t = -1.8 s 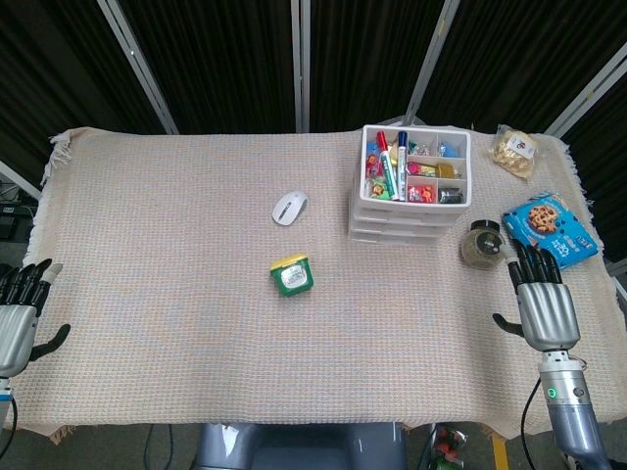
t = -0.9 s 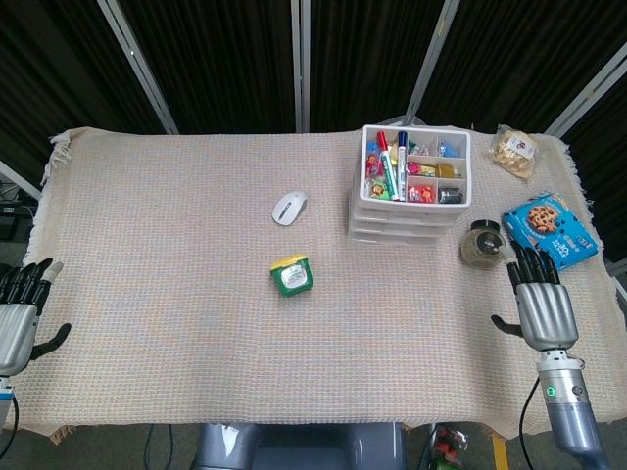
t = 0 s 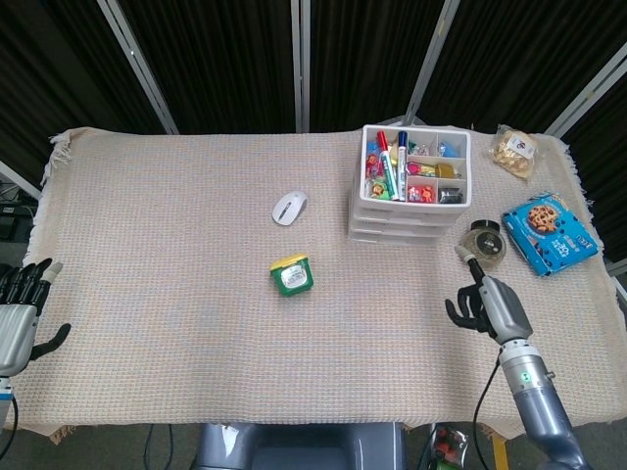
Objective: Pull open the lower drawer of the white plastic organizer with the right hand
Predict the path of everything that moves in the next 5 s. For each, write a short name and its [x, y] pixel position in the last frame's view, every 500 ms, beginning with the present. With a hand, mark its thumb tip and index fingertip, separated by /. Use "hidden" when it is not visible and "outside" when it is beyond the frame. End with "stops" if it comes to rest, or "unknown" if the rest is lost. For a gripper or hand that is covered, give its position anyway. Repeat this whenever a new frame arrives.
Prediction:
right robot hand: [448, 302]/[458, 248] [409, 303]/[418, 259] [390, 283]/[396, 256] [390, 257]/[397, 238] [387, 247]/[393, 234] [386, 243]/[389, 232] [388, 243]/[390, 234] [385, 240]/[387, 232] [379, 244]/[381, 235] [373, 255]/[376, 245] [365, 267]/[378, 253]

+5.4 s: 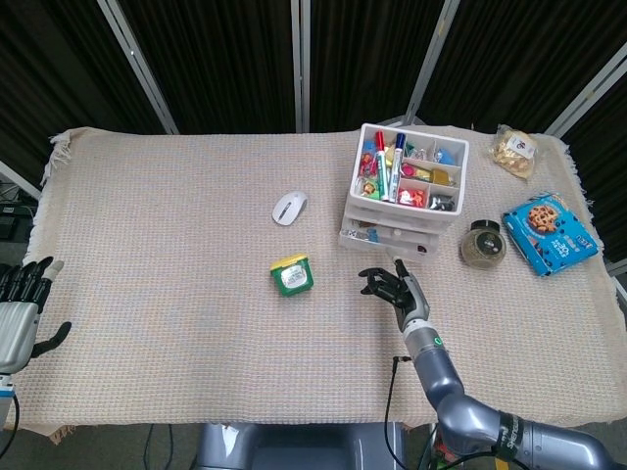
clear lower drawer: [390, 234] [390, 234] [390, 234] [390, 234] [390, 234] [390, 234] [390, 237] [389, 246] [388, 256] stops
small white round piece: [397, 234] [397, 234] [397, 234] [397, 234] [397, 234] [397, 234] [397, 238] [396, 250] [394, 263] stops
right robot hand: [360, 274]/[390, 253] [380, 281]/[401, 251] [405, 297]/[414, 251] [416, 294]/[421, 248] [416, 289]/[420, 247] [408, 284]/[412, 246] [405, 280]/[408, 247] [404, 285]/[406, 257] [404, 296]/[403, 271] [401, 304]/[400, 273] [395, 307]/[395, 266]

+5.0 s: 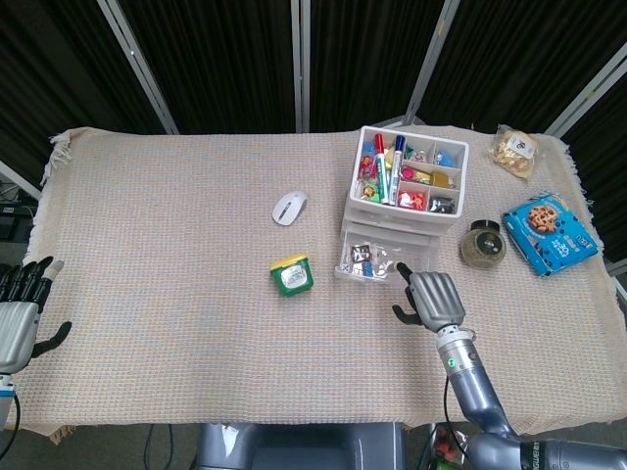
right robot hand: [395, 307]/[395, 266] [384, 292]/[382, 245] [379, 274]/[369, 240] [377, 273]/[360, 249] [376, 274]/[356, 253] [381, 271]/[360, 252] [386, 268]/[365, 251] [392, 268]/[377, 257] [390, 269]/[375, 259] stops

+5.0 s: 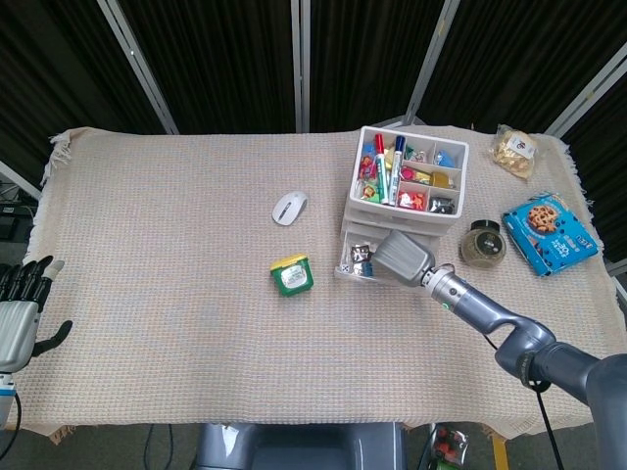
right robot hand: [390, 269]/[379, 262] [391, 269]/[380, 260] [391, 268]/[381, 259] [391, 268]/[382, 260] [391, 268]/[383, 260] [391, 264]/[382, 256] [391, 261]/[380, 252] [405, 267]/[394, 258] [447, 280]/[436, 272] [472, 304]/[461, 296] [480, 321]/[471, 314]

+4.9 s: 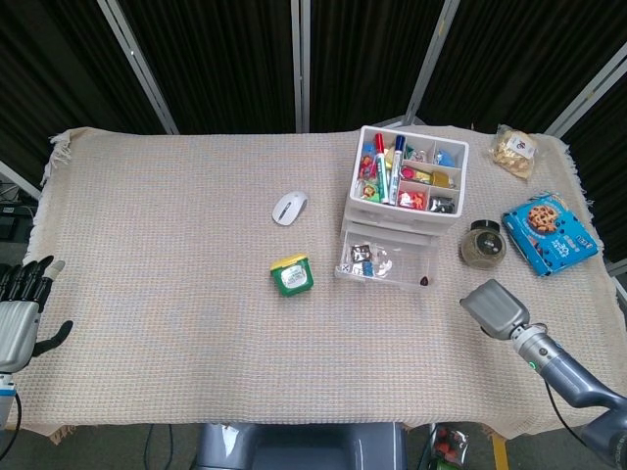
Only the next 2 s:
right robot hand: [480, 319]/[470, 312] [482, 326]/[473, 319] [487, 332]/[476, 321] [490, 326]/[475, 309] [493, 309]/[476, 288]

